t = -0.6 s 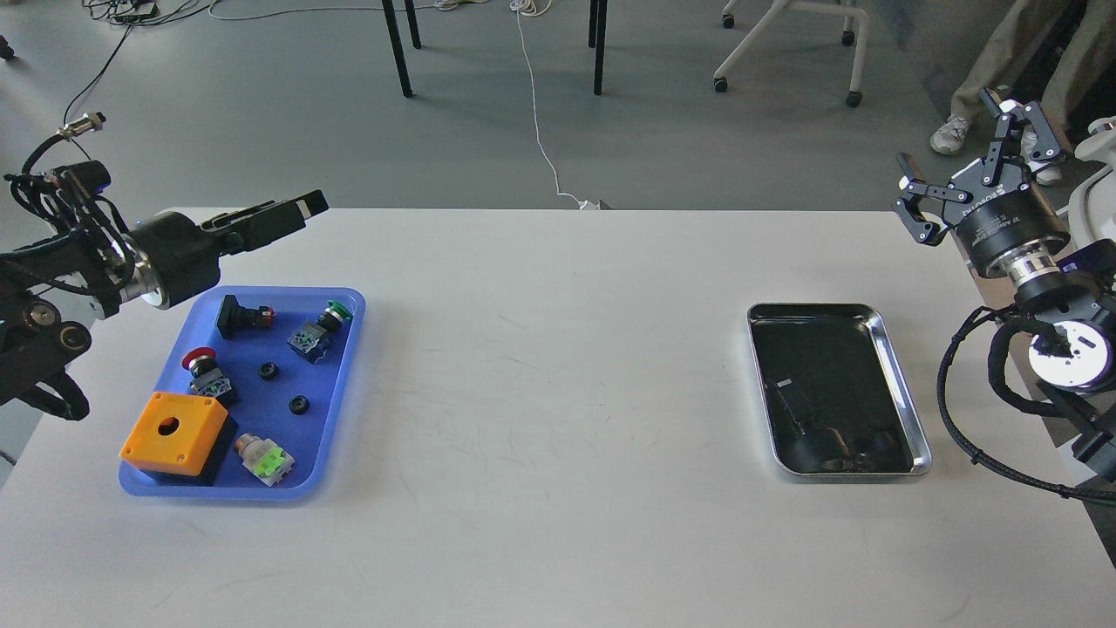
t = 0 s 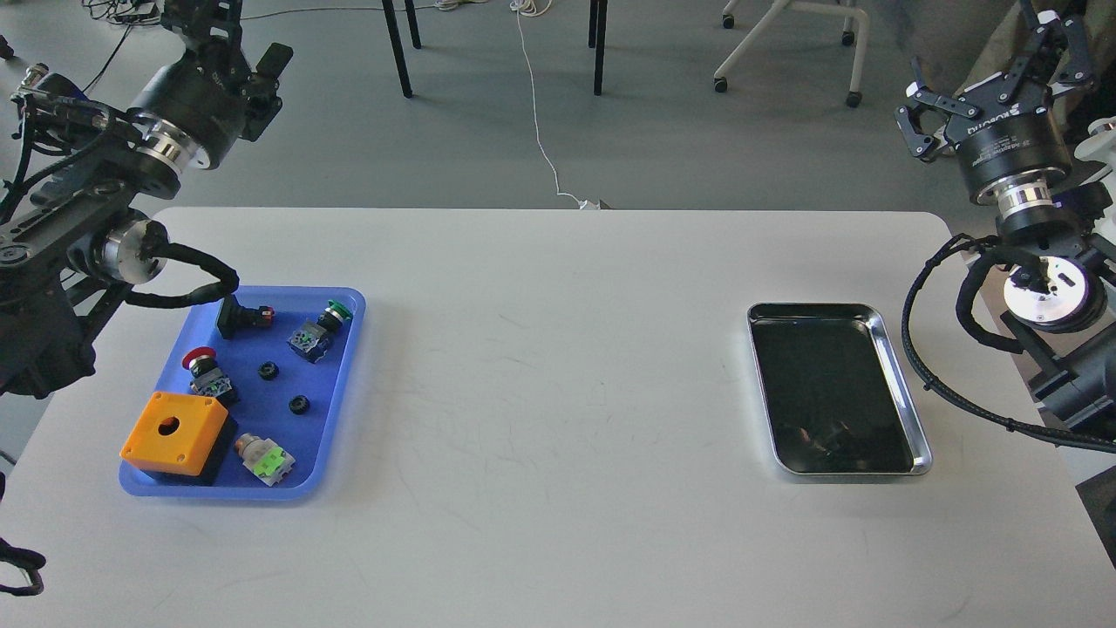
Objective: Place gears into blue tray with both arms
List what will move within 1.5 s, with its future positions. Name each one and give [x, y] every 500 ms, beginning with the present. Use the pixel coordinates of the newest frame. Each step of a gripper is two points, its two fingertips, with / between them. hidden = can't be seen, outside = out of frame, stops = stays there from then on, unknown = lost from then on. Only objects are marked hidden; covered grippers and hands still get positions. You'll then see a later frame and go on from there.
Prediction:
robot's left gripper: outside/[276, 43] outside/[256, 44] [200, 52]/[279, 104] unknown
robot's right gripper: outside/[920, 55] [1005, 43]/[909, 86] [948, 88]/[863, 127] unknown

